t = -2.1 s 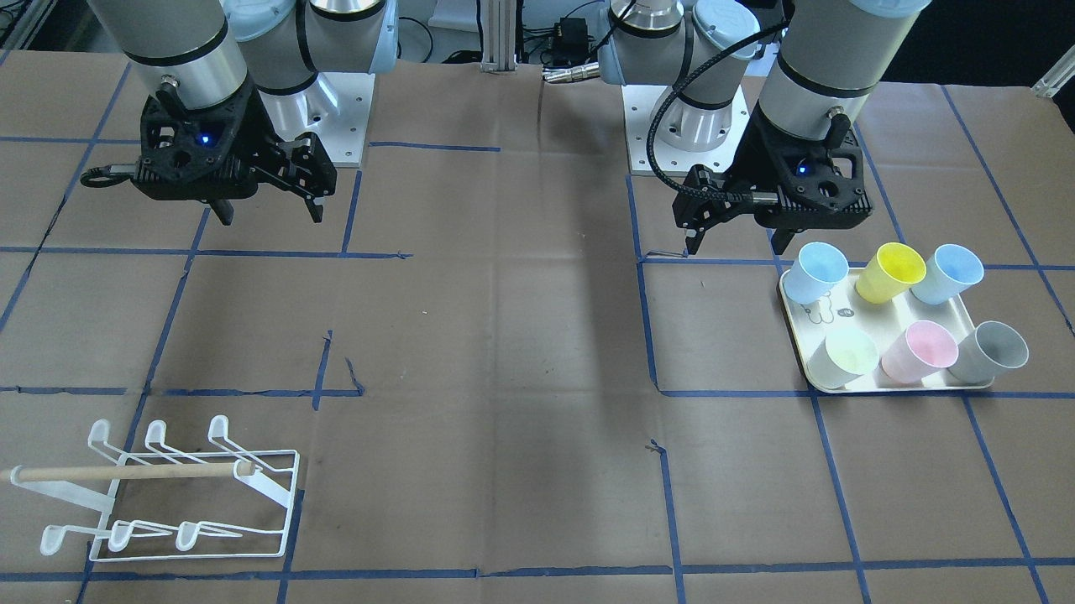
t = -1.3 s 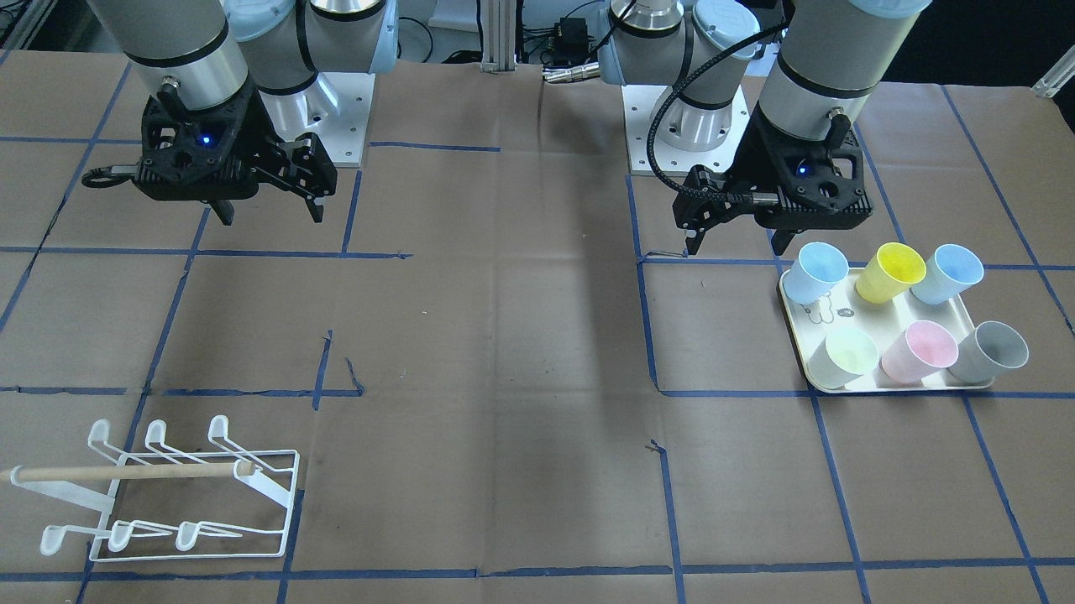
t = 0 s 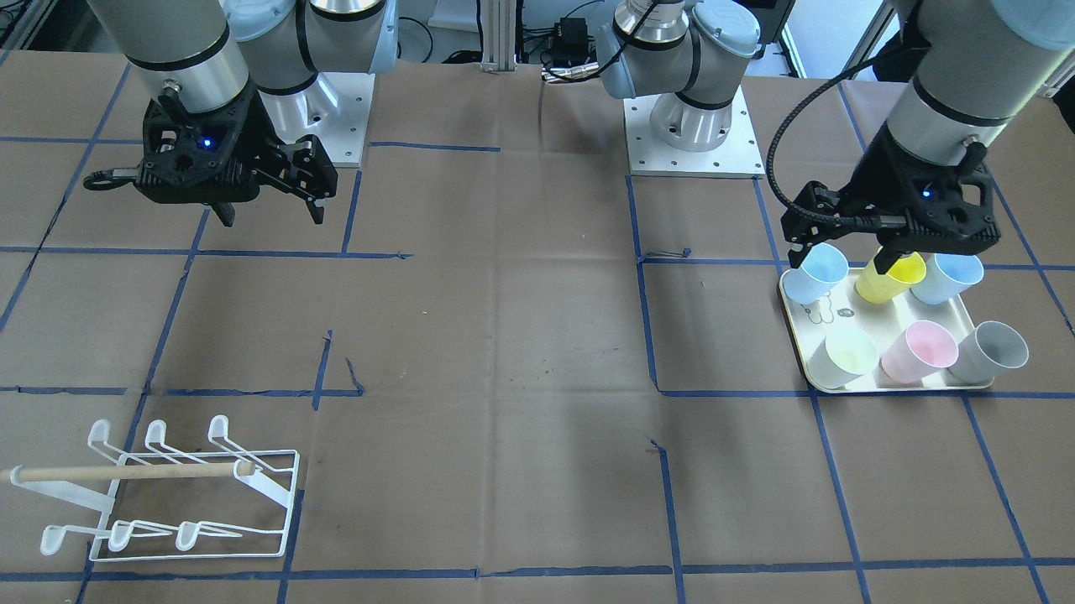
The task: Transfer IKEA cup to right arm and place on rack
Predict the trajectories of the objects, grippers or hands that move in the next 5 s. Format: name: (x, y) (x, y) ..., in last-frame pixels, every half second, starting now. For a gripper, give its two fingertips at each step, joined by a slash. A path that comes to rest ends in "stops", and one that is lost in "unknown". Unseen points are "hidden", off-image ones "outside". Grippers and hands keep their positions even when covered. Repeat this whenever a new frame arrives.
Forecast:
white cup: (842, 357) (842, 357) (842, 357) (842, 357) (842, 357) (842, 357) (842, 357) (845, 356) (869, 343) (875, 343) (881, 345)
robot's left gripper: (876, 268)/(798, 263) (917, 276)/(841, 268) (889, 308)/(818, 300) (874, 336)/(809, 330) (862, 352)/(802, 349) (848, 349)/(791, 348) (848, 348)/(799, 348) (827, 352)/(822, 352) (846, 332)/(845, 332) (903, 313)/(901, 313) (879, 319)/(877, 319)
robot's right gripper: (317, 217)/(236, 219) (316, 219)/(236, 221) (317, 219)/(236, 222) (317, 219)/(236, 222) (317, 221)/(236, 223) (317, 225)/(237, 228) (327, 235)/(247, 240) (353, 272)/(276, 281) (389, 291)/(317, 311) (408, 281)/(352, 307) (412, 262)/(381, 288)

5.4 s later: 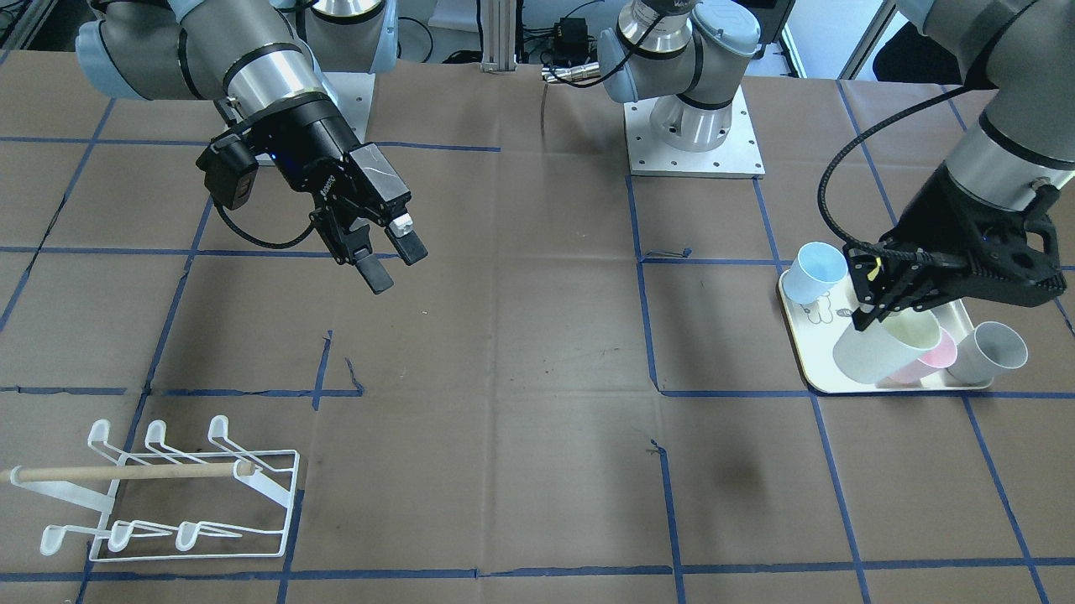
white cup: (885, 346) (733, 336) (645, 320) (565, 298) (538, 288) (532, 282) (528, 278) (528, 278) (529, 277) (520, 283) (492, 303)
robot's left gripper: (797, 338)/(795, 337) (687, 298)/(685, 296) (603, 275)/(601, 273) (538, 256)/(537, 254) (527, 249)/(526, 247) (525, 245)/(524, 244) (524, 245)/(523, 243) (524, 245)/(523, 243) (525, 244)/(524, 243) (528, 248)/(523, 240) (560, 270)/(522, 217)
robot's right gripper: (436, 254)/(414, 284) (430, 264)/(424, 292) (411, 280)/(413, 302) (429, 284)/(441, 294) (460, 273)/(469, 281) (475, 269)/(484, 277) (502, 288)/(507, 292) (513, 295)/(517, 298) stops

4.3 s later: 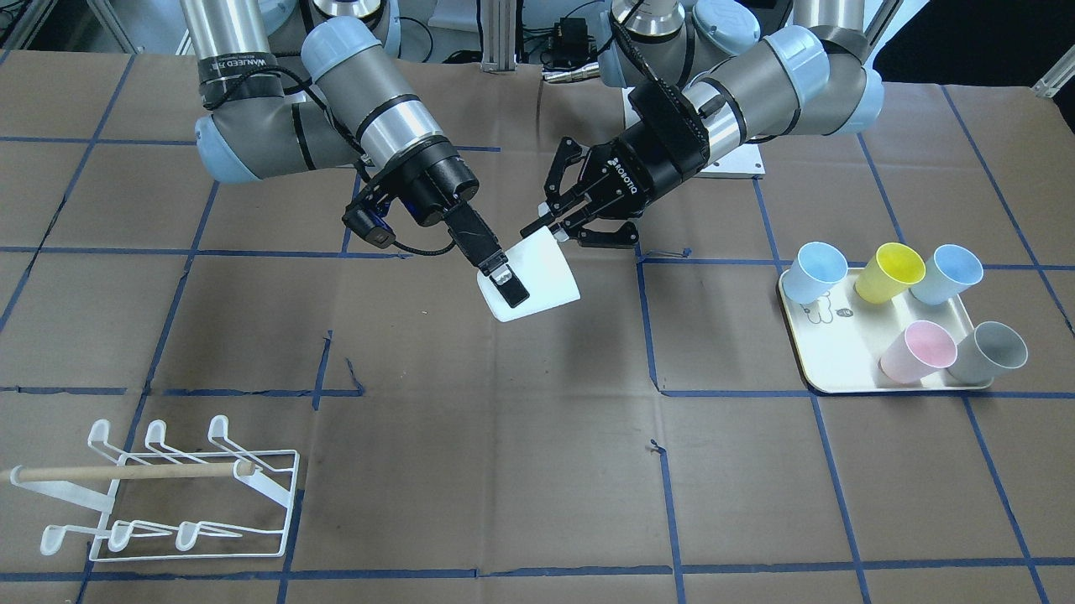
white cup: (529, 277) (502, 296) (474, 315) (445, 335) (350, 394) (254, 452) (185, 497) (172, 513) (158, 529) (169, 537) (194, 539)
robot's left gripper: (526, 246)/(523, 241) (544, 262)/(518, 225) (615, 290)/(556, 228) (721, 315)/(646, 266) (815, 348)/(731, 325) (829, 309)/(745, 305) (809, 232)/(731, 235) (832, 189)/(754, 188) (871, 170)/(803, 167) (856, 192)/(794, 189) (832, 233)/(775, 230)
robot's right gripper: (519, 299)/(521, 301) (520, 298)/(522, 301) (512, 309)/(515, 311) (439, 356)/(443, 359) (364, 400)/(348, 412) (263, 469)/(212, 483) (191, 515)/(125, 525) (168, 540)/(97, 550) (172, 552)/(102, 561) (188, 549)/(120, 557) (210, 539)/(120, 549)

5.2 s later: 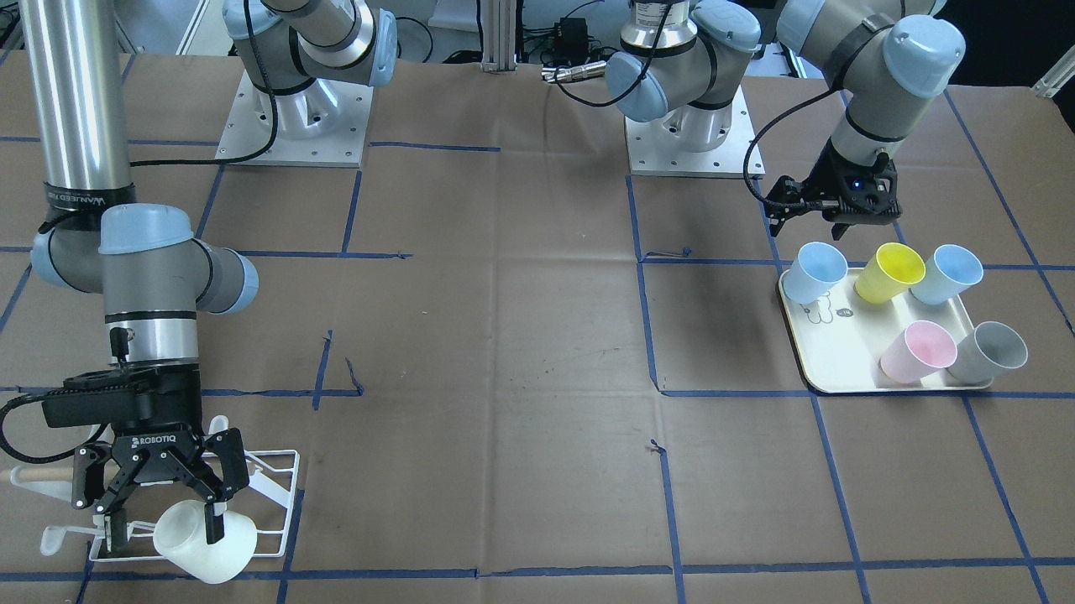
light blue cup: (816, 272) (816, 273) (815, 275) (858, 273) (896, 278) (859, 328) (823, 378) (705, 371) (608, 344) (555, 316) (524, 299)
robot's left gripper: (827, 246)/(771, 243) (819, 262)/(767, 259) (814, 270)/(776, 268) (826, 272)/(824, 272) (925, 257)/(924, 257) (974, 311)/(971, 310) (854, 351)/(852, 349) (682, 339)/(680, 337) (563, 292)/(562, 290) (528, 272)/(526, 270) (521, 266)/(520, 264)
robot's right gripper: (213, 539)/(121, 549) (211, 512)/(111, 525) (215, 416)/(131, 432) (248, 329)/(191, 353) (302, 284)/(292, 316) (313, 247)/(337, 284) (325, 243)/(354, 278) (325, 250)/(354, 282) (354, 266)/(379, 287) (405, 281)/(420, 287) (434, 286)/(448, 283)

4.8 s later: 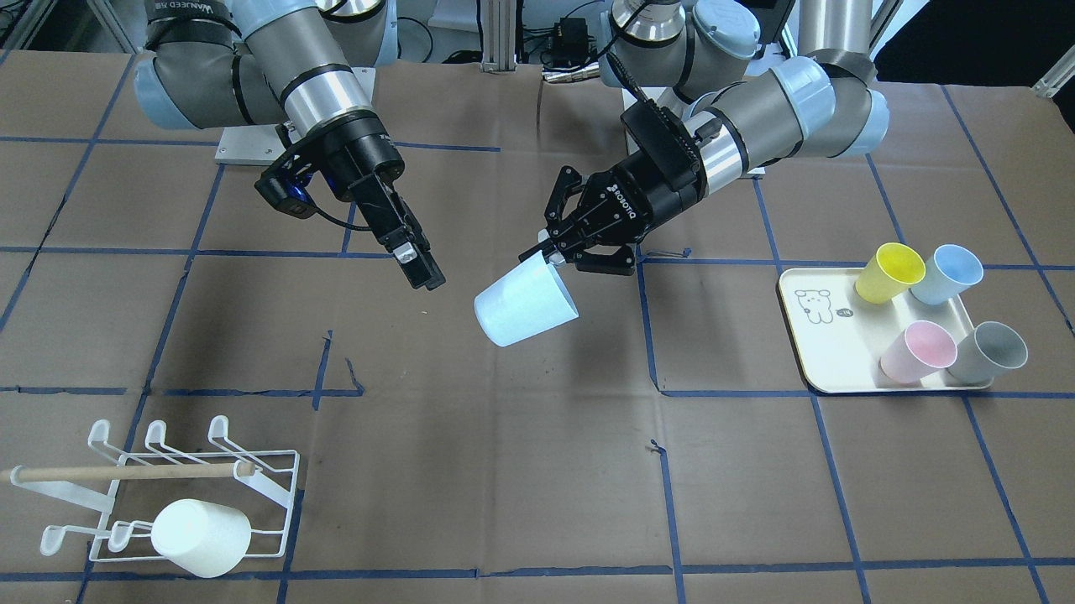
light blue cup: (526, 300) (521, 298) (517, 297) (517, 297) (517, 297) (517, 297) (517, 298) (516, 298) (442, 326) (305, 378) (168, 429)
robot's left gripper: (523, 268)/(522, 266) (517, 265)/(516, 263) (515, 265)/(514, 263) (515, 264)/(514, 262) (515, 264)/(514, 262) (515, 264)/(514, 262) (524, 277)/(510, 254) (563, 292)/(519, 228) (659, 300)/(598, 236) (756, 337)/(679, 297) (799, 324)/(717, 315)
robot's right gripper: (423, 283)/(436, 284) (448, 292)/(462, 282) (478, 318)/(486, 300) (495, 327)/(500, 308) (506, 322)/(508, 305) (514, 322)/(514, 309) (515, 322)/(515, 309) (513, 324)/(513, 311) (470, 357)/(472, 345) (335, 407)/(327, 404) (181, 449)/(158, 450)

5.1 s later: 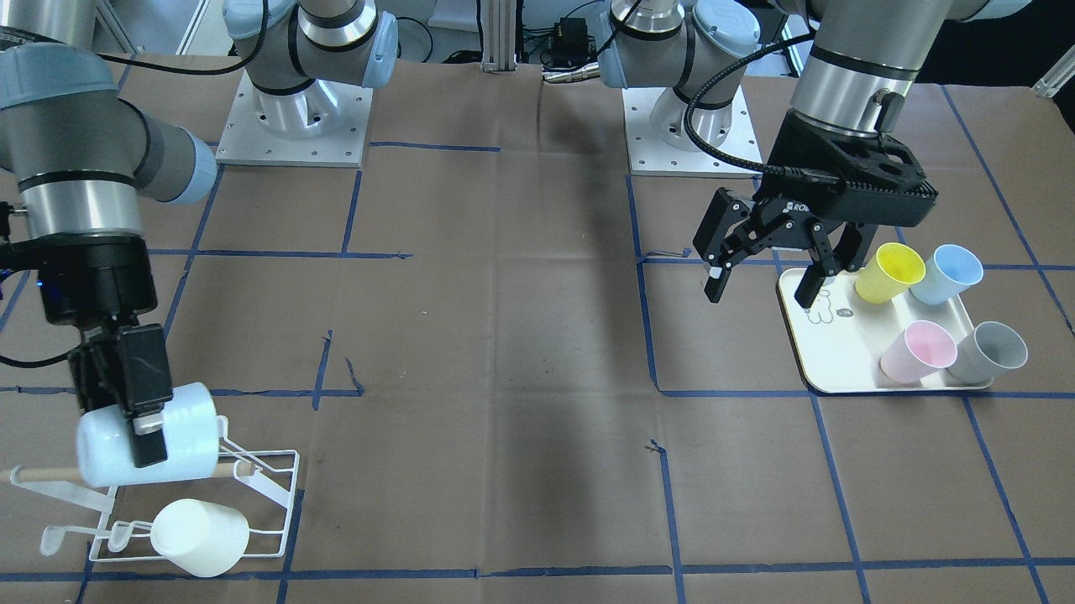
light blue cup: (148, 436) (59, 487) (16, 515) (18, 520) (17, 526) (19, 528) (22, 529) (24, 531) (31, 533) (42, 536) (70, 547)
robot's left gripper: (798, 310)/(716, 304) (774, 224)/(697, 227) (763, 218)/(689, 220) (764, 220)/(689, 222) stops
robot's right gripper: (157, 458)/(132, 459) (28, 527)/outside outside (8, 545)/outside (12, 554)/outside (13, 554)/outside (20, 552)/outside (22, 555)/outside (39, 556)/outside (57, 558)/outside (68, 550)/outside

